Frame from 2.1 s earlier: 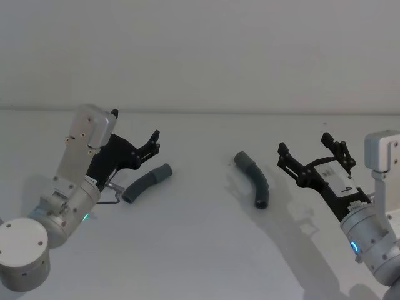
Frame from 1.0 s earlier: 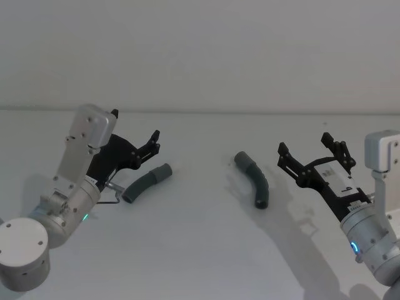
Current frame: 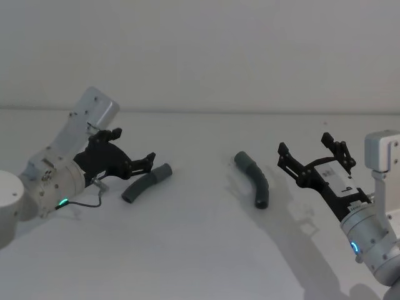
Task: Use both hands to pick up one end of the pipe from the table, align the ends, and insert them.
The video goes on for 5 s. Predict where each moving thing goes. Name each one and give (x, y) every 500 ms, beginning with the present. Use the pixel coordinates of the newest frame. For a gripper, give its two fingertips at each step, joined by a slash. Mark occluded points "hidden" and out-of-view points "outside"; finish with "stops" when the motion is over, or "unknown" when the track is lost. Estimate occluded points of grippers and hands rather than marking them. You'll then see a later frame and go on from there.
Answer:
robot's left gripper: (121, 129)/(153, 154) (128, 141)/(155, 168) (132, 145)/(157, 172) (134, 152)/(159, 177) (133, 154)/(159, 178) (137, 155)/(162, 178) (138, 159)/(164, 181) (143, 162)/(160, 177) (146, 166)/(156, 174) stops
robot's right gripper: (282, 146)/(324, 135) (282, 146)/(324, 135) (282, 146)/(324, 135) (282, 146)/(324, 135) (282, 146)/(324, 135) (282, 146)/(324, 135) (282, 146)/(324, 135) (282, 146)/(324, 135) (282, 146)/(324, 135) (278, 148)/(319, 136) (262, 165)/(298, 149)

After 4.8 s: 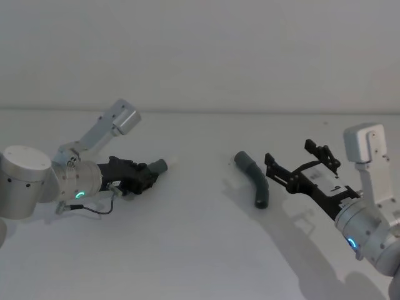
gray hose with white connector: (146, 174) (146, 174) (146, 174) (146, 174) (146, 174) (146, 174) (146, 174) (146, 174) (146, 174) (148, 171) (153, 148)
gray corrugated hose: (256, 178) (256, 178) (256, 178) (256, 178) (256, 178) (256, 178) (255, 178) (248, 179) (244, 179) (244, 173) (242, 148)
robot's left gripper: (146, 166)/(156, 174) (147, 166)/(156, 174) (147, 166)/(156, 174) (147, 166)/(156, 174) (147, 166)/(156, 174) (147, 166)/(156, 174) (147, 166)/(156, 174) (147, 166)/(156, 174) (146, 166)/(156, 174) (149, 162)/(158, 170) (154, 139)/(163, 149)
robot's right gripper: (268, 157)/(307, 142) (254, 175)/(288, 157) (249, 176)/(281, 159) (242, 178)/(273, 161) (235, 181)/(265, 164) (230, 184)/(261, 168) (229, 186)/(259, 170) (235, 183)/(252, 174) (239, 181)/(248, 176) (239, 175)/(248, 170) (239, 150)/(248, 145)

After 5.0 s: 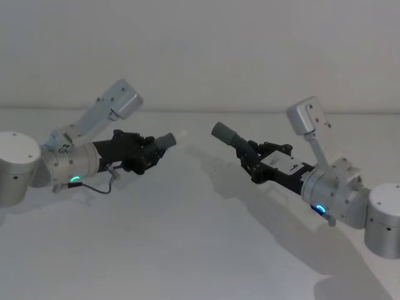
gray hose with white connector: (153, 148) (152, 136) (152, 130) (160, 139) (163, 145) (166, 148) (166, 147) (165, 147) (163, 147) (163, 148) (165, 149)
gray corrugated hose: (242, 148) (246, 154) (250, 160) (250, 162) (248, 161) (246, 157) (246, 156) (246, 156) (247, 156) stops
robot's left gripper: (154, 139)/(163, 149) (153, 123)/(160, 135) (154, 119)/(160, 132) (163, 130)/(168, 144) (166, 136)/(170, 150) (168, 139)/(172, 153) (171, 139)/(174, 153) (169, 137)/(173, 152) (165, 137)/(169, 152) (166, 139)/(170, 153) (168, 140)/(172, 155)
robot's right gripper: (239, 150)/(248, 145) (243, 154)/(251, 145) (249, 165)/(256, 156) (250, 168)/(256, 158) (248, 168)/(254, 158) (246, 164)/(252, 153) (245, 161)/(251, 150) (245, 162)/(251, 151) (246, 162)/(252, 152) (246, 164)/(252, 153) (247, 166)/(252, 155)

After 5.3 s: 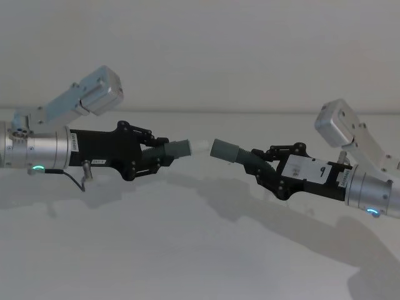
gray hose with white connector: (166, 151) (170, 153) (172, 154) (172, 154) (170, 154) (171, 153) (174, 153) (178, 154) (180, 155) stops
gray corrugated hose: (248, 159) (250, 161) (253, 166) (254, 169) (254, 169) (254, 169) (254, 170) (255, 168) stops
robot's left gripper: (169, 143)/(173, 157) (171, 146)/(175, 160) (176, 145)/(180, 160) (175, 145)/(178, 160) (173, 145)/(176, 160) (174, 145)/(177, 159) (178, 145)/(181, 159) (183, 147)/(186, 161) (185, 147)/(188, 162) (184, 149)/(187, 163) (183, 149)/(185, 164)

